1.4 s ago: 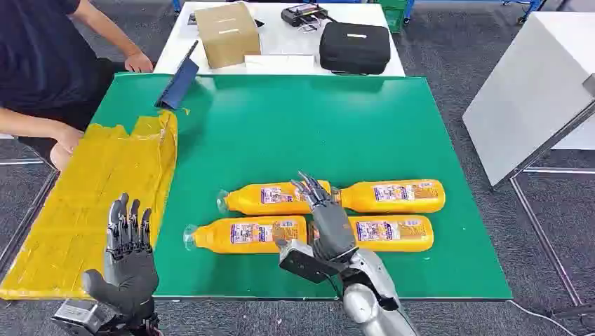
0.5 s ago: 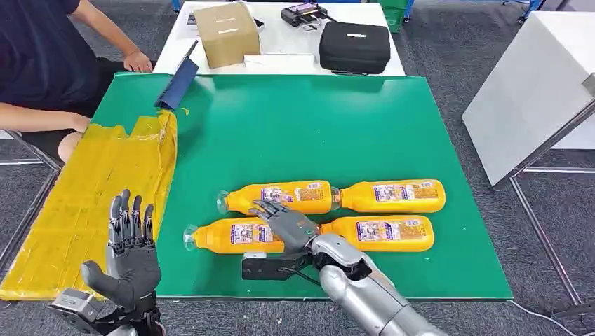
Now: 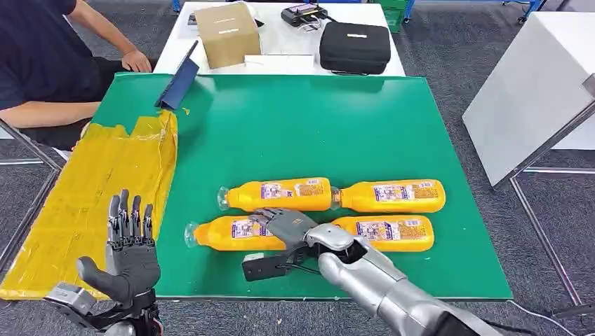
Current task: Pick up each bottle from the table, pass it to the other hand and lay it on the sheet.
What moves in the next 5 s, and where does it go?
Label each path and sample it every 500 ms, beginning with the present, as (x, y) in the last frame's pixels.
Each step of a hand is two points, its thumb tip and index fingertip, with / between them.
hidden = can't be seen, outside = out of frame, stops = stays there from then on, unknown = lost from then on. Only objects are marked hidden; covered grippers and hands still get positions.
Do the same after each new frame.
orange bottle: (249, 233) (235, 225) (221, 217) (225, 207) (207, 218) (184, 237) (174, 252) (163, 267) (158, 276) stops
left robot hand: (83, 260)/(125, 191) (71, 263)/(98, 206) (59, 265)/(72, 221) (76, 260)/(60, 228) (129, 258)/(95, 216) (161, 267)/(129, 210) (173, 278)/(148, 213) (184, 290)/(167, 216) (189, 296)/(176, 221) (186, 294)/(164, 249) (186, 295)/(163, 250)
right robot hand: (263, 252)/(249, 217) (250, 256)/(246, 210) (238, 259)/(242, 203) (237, 255)/(249, 195) (227, 265)/(235, 204) (215, 280)/(213, 219) (210, 290)/(198, 232) (205, 300)/(184, 245) (201, 306)/(178, 252) (199, 306)/(181, 254) (199, 308)/(186, 254)
human hand on the left: (99, 107)/(99, 119) (99, 106)/(100, 116) (100, 104)/(102, 114) (100, 103)/(102, 113) (100, 103)/(102, 113) (96, 110)/(96, 124) (90, 122)/(84, 141) (83, 134)/(73, 158) (80, 136)/(74, 153) (86, 127)/(76, 152) (88, 127)/(78, 151)

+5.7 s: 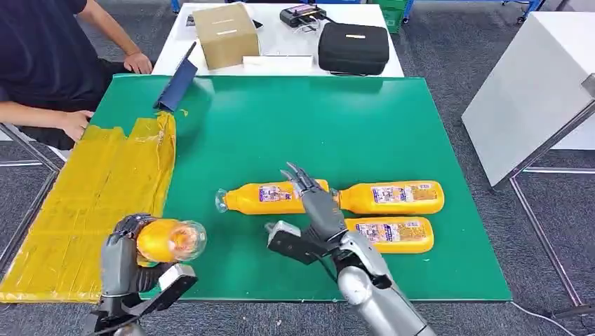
orange bottle: (162, 240) (156, 231) (156, 236) (143, 235) (127, 234) (123, 236) (137, 238) (149, 239) (148, 242) (55, 213) (33, 127)
orange bottle: (275, 197) (275, 197) (275, 197) (273, 198) (271, 199) (272, 198) (277, 198) (280, 197) (277, 194) (228, 185) (180, 207)
orange bottle: (374, 234) (374, 234) (374, 234) (371, 235) (368, 235) (369, 236) (376, 237) (382, 238) stops
left robot hand: (172, 265)/(149, 217) (167, 252)/(167, 209) (167, 256)/(170, 213) (156, 253)/(161, 210) (141, 248)/(148, 204) (129, 235)/(139, 194) (115, 213)/(146, 178) (94, 201)/(146, 166) (68, 210)/(124, 164) (108, 258)/(134, 194) (165, 280)/(140, 215)
right robot hand: (268, 226)/(282, 171) (289, 192)/(294, 149) (290, 191)/(295, 149) (287, 203)/(288, 159) (283, 219)/(278, 171) (286, 226)/(276, 179) (294, 224)/(286, 182) (298, 223)/(295, 184) (296, 225)/(297, 185) (259, 224)/(262, 174) (221, 249)/(222, 190)
human hand on the left: (93, 114)/(86, 136) (91, 114)/(85, 135) (92, 114)/(85, 135) (91, 118)/(83, 138) (89, 123)/(82, 143) (88, 126)/(83, 145) (65, 132)/(61, 149) (57, 159)/(51, 179) (99, 214)/(84, 242) outside (86, 105)/(98, 122)

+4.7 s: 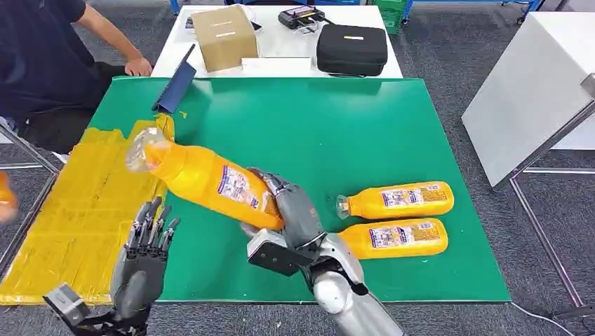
orange bottle: (3, 197) (54, 81) (130, 91) (130, 84) (136, 89) (138, 93) (130, 96) stops
orange bottle: (210, 183) (160, 223) (132, 264) (130, 265) (134, 263) (122, 254) (68, 230) (98, 243) (112, 234) (116, 239) (120, 243)
left robot hand: (141, 274)/(148, 203) (181, 285)/(135, 223) (182, 280)/(151, 194) (178, 278)/(139, 230) (178, 267)/(142, 226) (160, 255)/(128, 217) (91, 245)/(76, 203) (117, 260)/(119, 217) (122, 252)/(122, 204) (84, 248)/(107, 201) (45, 244)/(93, 198)
right robot hand: (243, 226)/(249, 170) (206, 265)/(205, 203) (187, 294)/(173, 234) (184, 295)/(173, 236) (227, 294)/(222, 230) (281, 286)/(284, 218) (366, 256)/(374, 192) (383, 247)/(381, 186) (378, 240)/(376, 179) (375, 246)/(376, 185) (372, 251)/(376, 191)
human hand on the left: outside (86, 105)/(98, 122) (138, 113)/(151, 129) (139, 109)/(152, 122) (143, 113)/(151, 125) (143, 117)/(148, 130) (130, 118)/(139, 138) (120, 104)/(125, 121) (120, 115)/(126, 129) (96, 153)/(91, 170) (71, 192)/(56, 211)

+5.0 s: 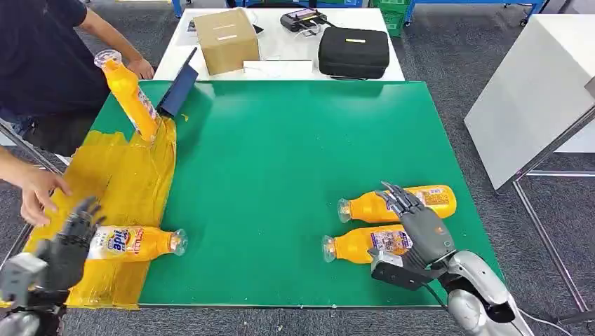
orange bottle: (120, 243) (105, 190) (90, 136) (83, 97) (100, 108) (98, 104) stops
orange bottle: (388, 243) (388, 243) (388, 243) (385, 242) (366, 233) (329, 222) (299, 190) (206, 204) (186, 231) (185, 236) (186, 238)
orange bottle: (399, 204) (399, 204) (399, 203) (396, 200) (386, 193) (389, 194) stops
left robot hand: (45, 244)/(93, 198) (30, 242)/(81, 192) (15, 239)/(69, 186) (10, 231)/(64, 178) (37, 212)/(83, 164) (43, 234)/(79, 180) (97, 249)/(99, 191) (189, 263)/(158, 197) (202, 265)/(183, 187) (211, 264)/(191, 199) (218, 261)/(195, 203)
right robot hand: (372, 251)/(376, 191) (382, 256)/(386, 201) (392, 261)/(395, 212) (398, 263)/(400, 219) (381, 255)/(378, 215) (345, 252)/(348, 207) (303, 234)/(323, 183) (230, 252)/(232, 193) (208, 272)/(209, 213) (212, 274)/(205, 216) (223, 277)/(214, 218)
human hand on the left: (71, 192)/(56, 211) (79, 164)/(74, 182) (87, 135)/(92, 153) (95, 116)/(108, 134) (100, 129)/(110, 148) (90, 125)/(91, 143) (86, 122)/(80, 140) stops

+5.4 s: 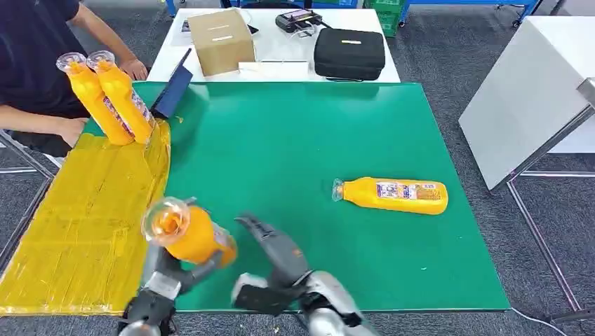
orange bottle: (123, 99) (123, 99) (128, 99) (132, 99) (132, 99) (130, 97) (130, 97) (135, 100) (126, 99) (131, 95) (130, 94)
orange bottle: (97, 101) (97, 101) (102, 101) (107, 101) (107, 100) (104, 98) (104, 98) (109, 102) (100, 101) (105, 97) (104, 97)
orange bottle: (191, 234) (114, 239) (112, 236) (129, 231) (144, 228) (142, 228) (97, 215) (14, 142) (71, 104) (77, 99) (76, 98)
orange bottle: (391, 195) (391, 195) (393, 195) (394, 195) (395, 194) (395, 194) (410, 195) (412, 206) (332, 193) (263, 201) (199, 220)
left robot hand: (219, 254)/(194, 200) (140, 251)/(126, 205) (138, 254)/(128, 208) (155, 254)/(146, 207) (172, 244)/(162, 198) (174, 233)/(172, 184) (178, 224)/(177, 173) (195, 216)/(195, 165) (125, 225)/(173, 181) (149, 246)/(162, 190) (189, 265)/(160, 200)
right robot hand: (242, 279)/(236, 218) (340, 251)/(351, 188) (361, 238)/(374, 176) (367, 228)/(378, 168) (389, 213)/(394, 160) (407, 221)/(412, 172) (432, 230)/(424, 184) (432, 235)/(429, 197) (353, 238)/(358, 190) (290, 247)/(293, 191) (235, 266)/(234, 202)
human hand on the left: (88, 120)/(81, 139) (89, 120)/(81, 139) (93, 120)/(85, 140) (93, 121)/(88, 139) (85, 121)/(86, 136) (106, 193)/(99, 211) (73, 195)/(58, 224) (23, 121)/(33, 155) (79, 123)/(93, 141) (82, 123)/(88, 140) (82, 125)/(79, 142)

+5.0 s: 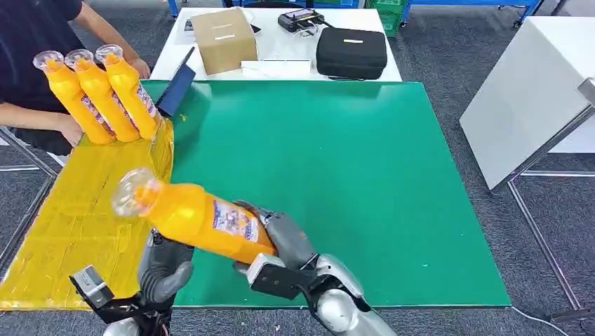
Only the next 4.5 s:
orange bottle: (199, 220) (177, 244) (177, 245) (177, 250) (173, 255) (140, 249) (146, 241) (166, 230) (172, 228) (177, 226)
left robot hand: (189, 265)/(160, 200) (203, 266)/(190, 186) (205, 265)/(197, 194) (205, 271)/(192, 214) (190, 275)/(183, 218) (144, 272)/(148, 218) (156, 266)/(156, 218) (178, 269)/(178, 216) (120, 262)/(146, 198) (74, 257)/(121, 184)
right robot hand: (235, 266)/(234, 202) (218, 286)/(212, 226) (218, 286)/(211, 226) (219, 289)/(212, 228) (289, 256)/(290, 200) (370, 227)/(376, 170) (397, 218)/(396, 163) (382, 216)/(390, 158) (359, 235)/(364, 171) (340, 251)/(342, 182)
human hand on the left: (82, 125)/(79, 142) (82, 125)/(79, 142) (82, 125)/(79, 142) (82, 125)/(79, 142) (82, 125)/(79, 142) (82, 125)/(79, 142) (84, 125)/(81, 142) (90, 124)/(86, 142) (95, 144)/(96, 157) (99, 161)/(104, 170)

